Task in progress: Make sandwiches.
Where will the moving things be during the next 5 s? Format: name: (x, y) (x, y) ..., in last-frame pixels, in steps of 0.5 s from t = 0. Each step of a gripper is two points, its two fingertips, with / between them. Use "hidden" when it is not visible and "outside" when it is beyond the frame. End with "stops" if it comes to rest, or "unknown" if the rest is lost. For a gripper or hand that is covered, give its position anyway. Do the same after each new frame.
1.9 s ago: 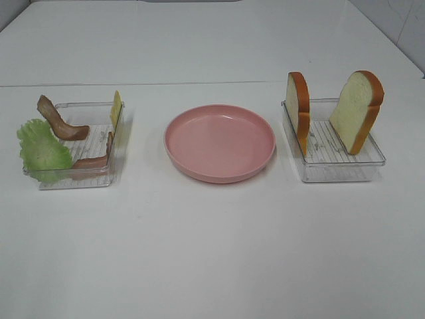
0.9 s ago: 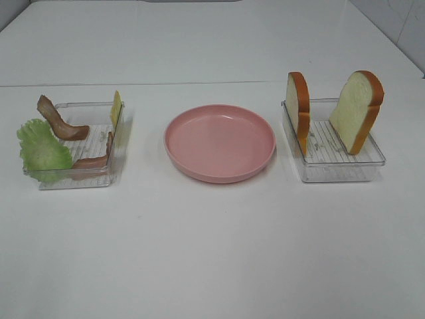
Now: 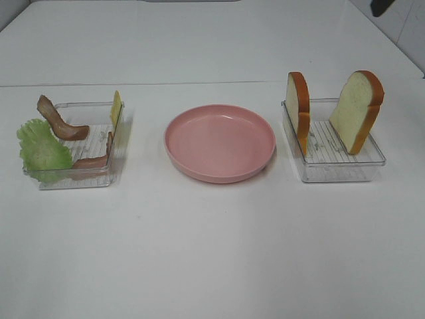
white bread slice: (298, 112) (298, 112) (298, 112) (298, 112) (299, 112) (301, 114) (303, 114) (259, 74) (228, 63) (216, 95) (205, 128)
right gripper: (375, 17)/(424, 19) (313, 49)/(366, 53) (274, 77)/(327, 81) (270, 96)/(319, 100) (273, 108)/(315, 109) (286, 109)/(316, 103) (295, 108)/(317, 98) (255, 66)/(279, 61) (226, 54)/(252, 52) (215, 88)/(242, 87) (204, 122)/(233, 122)

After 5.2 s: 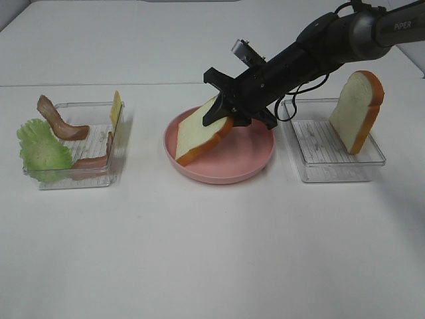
white bread slice: (205, 129) (214, 138) (218, 145) stops
right gripper: (205, 125)/(234, 126) (206, 130)/(245, 140) (220, 109)/(261, 121) (304, 56)/(365, 57) (397, 60)/(424, 61) outside outside outside outside outside outside

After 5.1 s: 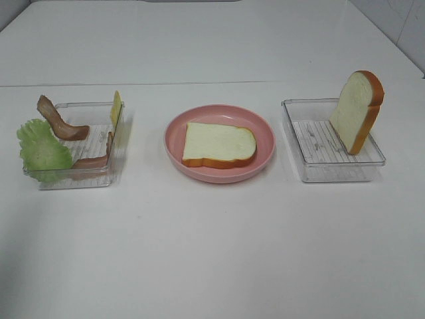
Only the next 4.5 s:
green lettuce leaf: (43, 151) (43, 151) (43, 151) (43, 151) (45, 153) (41, 140) (36, 124) (32, 105) (63, 57) (181, 73)
left gripper: outside (0, 112)/(37, 114) (4, 127)/(48, 129) (11, 149)/(63, 152) (29, 150)/(48, 153) (26, 135)/(39, 139) (19, 118)/(32, 123) (14, 98)/(26, 105) (44, 51)/(58, 58) (167, 68)/(179, 74)

